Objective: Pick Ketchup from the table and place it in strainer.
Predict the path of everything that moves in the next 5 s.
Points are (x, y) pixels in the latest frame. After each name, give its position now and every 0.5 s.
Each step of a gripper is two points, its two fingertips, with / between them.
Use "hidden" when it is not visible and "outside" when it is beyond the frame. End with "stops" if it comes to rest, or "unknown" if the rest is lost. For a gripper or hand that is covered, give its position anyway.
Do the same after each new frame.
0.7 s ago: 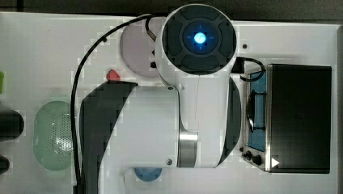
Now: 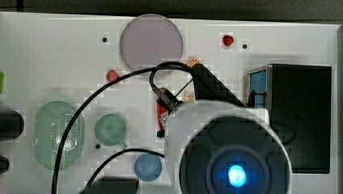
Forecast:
red ketchup bottle: (162, 110) hidden hidden hidden (162, 110) (162, 110) (162, 108) (154, 102) (113, 98) (69, 117) (44, 133)
gripper: (203, 134)/(173, 104) (188, 118)/(159, 103) (182, 118)/(154, 117) (180, 111)/(154, 113) (176, 117)/(154, 120) (174, 123)/(153, 125) (172, 120)/(155, 122) (170, 120)/(151, 123) (120, 111)/(96, 112) (58, 140)/(35, 142) (47, 145)/(26, 145)

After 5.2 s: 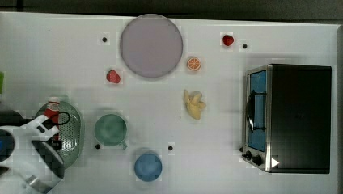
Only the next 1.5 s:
red ketchup bottle: (51, 130) (61, 131) hidden hidden
gripper: (55, 144)/(31, 143) (64, 140)/(37, 137) (75, 117)/(45, 111) (138, 111)/(111, 93)

